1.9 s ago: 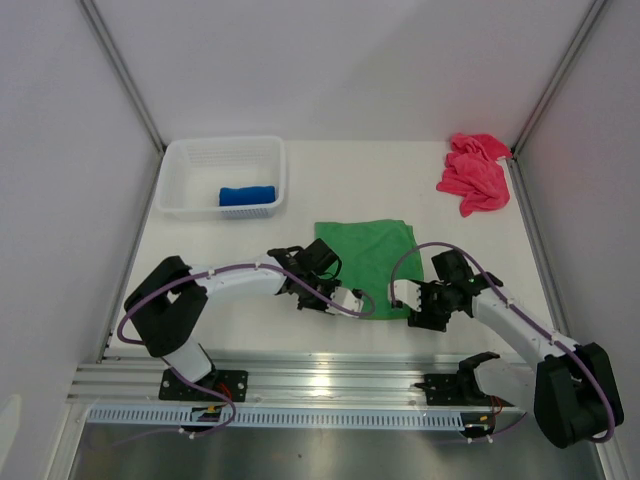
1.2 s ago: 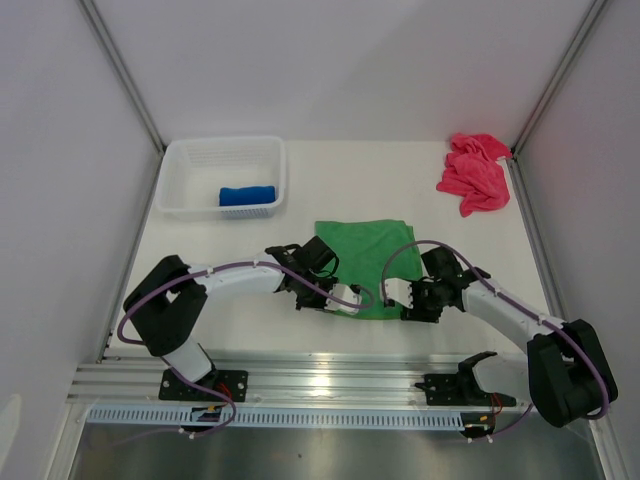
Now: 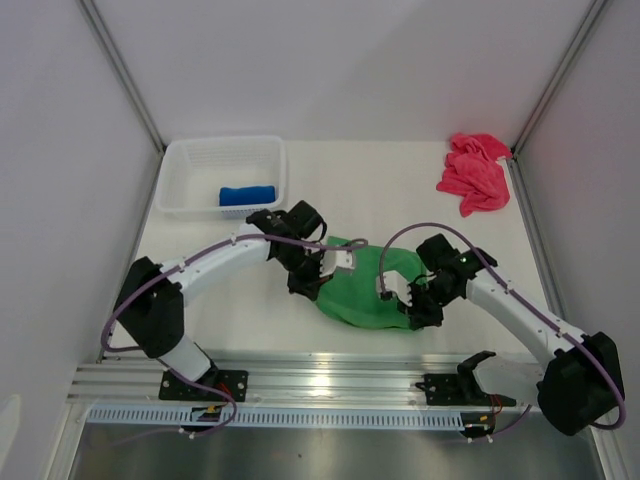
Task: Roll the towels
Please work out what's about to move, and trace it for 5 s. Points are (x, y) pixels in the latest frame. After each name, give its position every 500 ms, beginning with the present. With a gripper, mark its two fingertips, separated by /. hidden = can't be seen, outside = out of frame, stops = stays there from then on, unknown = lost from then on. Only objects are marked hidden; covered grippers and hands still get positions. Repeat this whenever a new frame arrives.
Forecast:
green towel: (371, 286) (372, 281) (373, 275) (373, 272) (375, 270) (376, 269) stops
robot's left gripper: (316, 300)/(316, 300) (324, 264)/(324, 264) (326, 249)/(326, 249) (327, 242)/(327, 242) (329, 241)/(329, 241) (324, 234)/(329, 242) (324, 235)/(328, 239) (333, 252)/(336, 255) (328, 262)/(331, 265) (327, 261)/(332, 265) (327, 228)/(334, 234)
robot's right gripper: (411, 327)/(411, 327) (416, 291)/(416, 291) (421, 267)/(421, 267) (421, 261)/(421, 261) (421, 259)/(421, 259) (423, 254)/(431, 247) (437, 220)/(437, 220) (403, 254)/(403, 254) (408, 249)/(408, 249) (423, 223)/(423, 223) (455, 209)/(455, 209)

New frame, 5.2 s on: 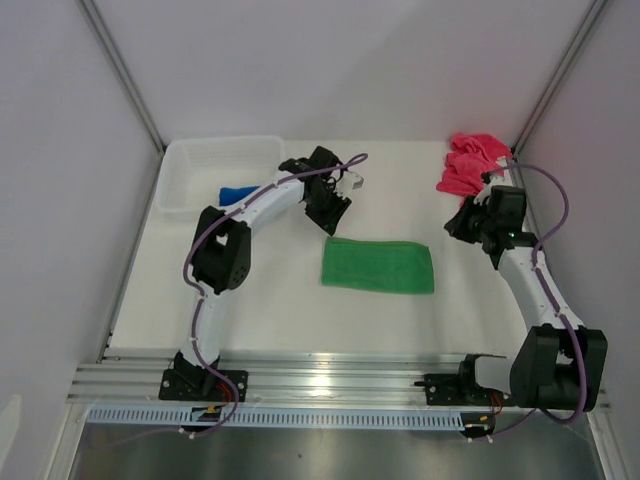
green towel: (378, 266) (378, 266) (369, 246) (369, 239) (369, 234) (369, 234) (370, 233) (371, 234) (361, 244) (355, 249) (354, 250)
robot's left gripper: (326, 228)/(333, 234) (322, 242)/(328, 247) (312, 245)/(320, 251) (311, 244)/(315, 255) (340, 258)/(333, 270) (340, 267)/(331, 277) (333, 263)/(329, 267) (333, 260)/(333, 260) (329, 277)/(329, 277) (325, 283)/(325, 283) (325, 284)/(325, 284)
robot's right gripper: (446, 226)/(446, 226) (423, 295)/(423, 295) (419, 237)/(419, 237) (416, 219)/(421, 221) (417, 220)/(423, 222) (416, 225)/(422, 227) (414, 227)/(420, 228) (417, 212)/(432, 213) (395, 250)/(413, 227) (382, 309)/(382, 279) (374, 313)/(371, 283)

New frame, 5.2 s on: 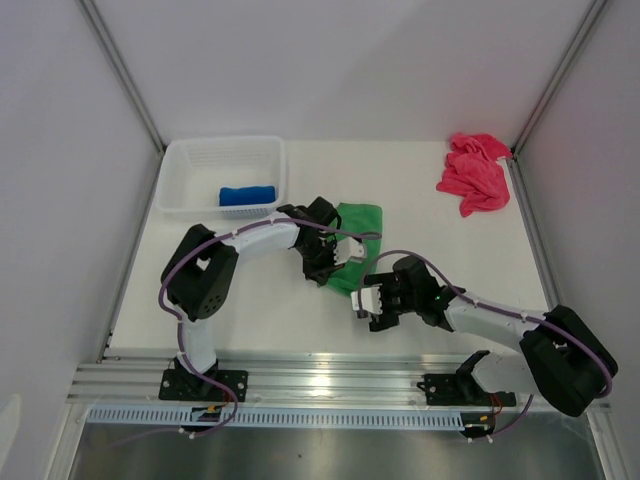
green towel: (354, 250) (354, 251) (354, 255) (355, 261) (355, 262) (355, 262) (356, 262) (357, 261) (358, 261) (354, 266) (350, 272)
robot's left gripper: (324, 284)/(324, 284) (324, 284)/(324, 284) (323, 290)/(323, 296) (320, 297)/(319, 308) (324, 271)/(321, 290) (336, 288)/(319, 311) (336, 299)/(318, 318) (336, 306)/(330, 312) (336, 309)/(336, 309) (332, 327)/(332, 327) (333, 293)/(333, 293)
robot's right gripper: (371, 315)/(367, 286) (364, 300)/(363, 290) (366, 302)/(365, 301) (367, 305)/(367, 304) (373, 305)/(372, 304) (374, 305)/(374, 304) (375, 304)/(375, 303) (378, 304)/(378, 303) (382, 305)/(382, 304) (382, 319)/(382, 318) (372, 308)/(372, 307)

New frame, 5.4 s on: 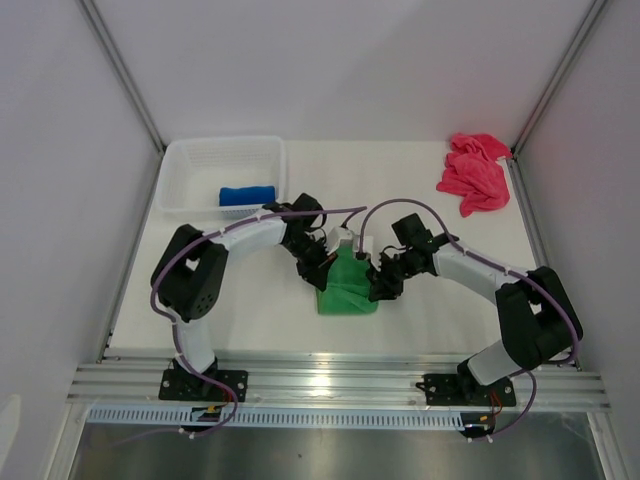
green towel: (347, 277) (346, 277) (344, 277) (344, 276) (343, 274) (343, 273) (343, 272) (343, 272) (343, 271) (339, 272) (335, 272)
robot's left gripper: (325, 290)/(325, 290) (323, 294)/(323, 294) (321, 294)/(321, 294) (320, 294)/(320, 294) (319, 291)/(319, 291) (320, 279)/(322, 284) (330, 272)/(331, 284) (333, 290)/(330, 308) (332, 295)/(330, 315) (332, 299)/(332, 299) (322, 299)/(322, 299)
robot's right gripper: (370, 299)/(370, 293) (375, 270)/(381, 261) (364, 302)/(364, 302) (349, 307)/(349, 307) (350, 292)/(350, 292) (352, 291)/(352, 291) (352, 288)/(352, 288) (351, 288)/(351, 288) (351, 288)/(351, 288) (360, 281)/(361, 280) (382, 252)/(385, 249)

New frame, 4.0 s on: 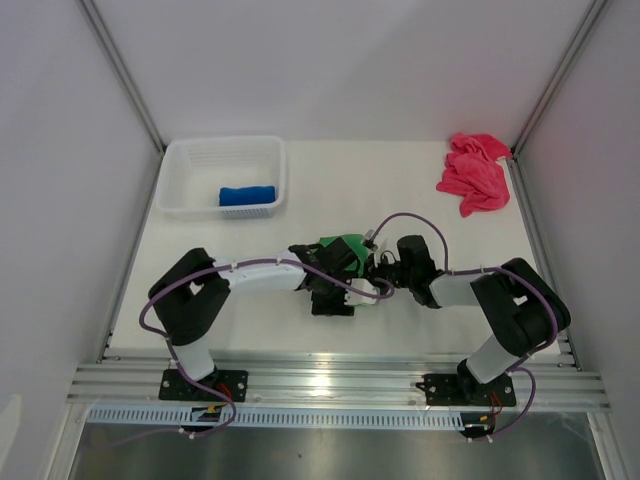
green towel: (343, 271) (339, 272) (335, 272) (333, 274) (332, 274) (331, 273) (330, 273) (331, 274) (333, 279) (338, 288) (340, 286)
robot's left gripper: (332, 295)/(330, 315) (332, 299)/(332, 299) (322, 299)/(322, 299) (320, 298)/(320, 298) (319, 297)/(319, 297) (318, 296)/(318, 296) (319, 295)/(319, 295) (319, 296)/(319, 297) (316, 296)/(316, 303) (315, 303)/(316, 308) (320, 300)/(321, 302)
robot's right gripper: (351, 288)/(351, 288) (360, 281)/(361, 280) (382, 252)/(385, 249) (376, 287)/(378, 271) (349, 308)/(346, 291) (344, 297)/(344, 280) (344, 298)/(345, 281) (349, 300)/(348, 292) (350, 298)/(350, 298) (355, 309)/(355, 309) (360, 298)/(360, 298)

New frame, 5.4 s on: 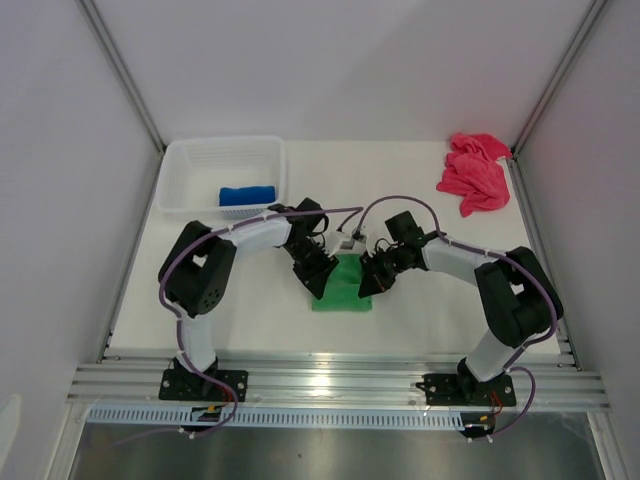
robot's left gripper: (317, 291)/(321, 297) (304, 221)/(309, 255) (338, 223)/(339, 248) (341, 289)/(333, 311) (335, 290)/(329, 312) (332, 288)/(331, 295) (328, 287)/(327, 293) (324, 285)/(323, 290) stops
robot's right gripper: (361, 294)/(361, 294) (362, 292)/(362, 292) (362, 292)/(362, 291) (362, 292)/(362, 292) (362, 292)/(362, 292) (361, 292)/(365, 288) (386, 269)/(409, 251) (389, 227)/(410, 198) (359, 303)/(364, 269) (373, 281)/(388, 249) (353, 303)/(358, 268)

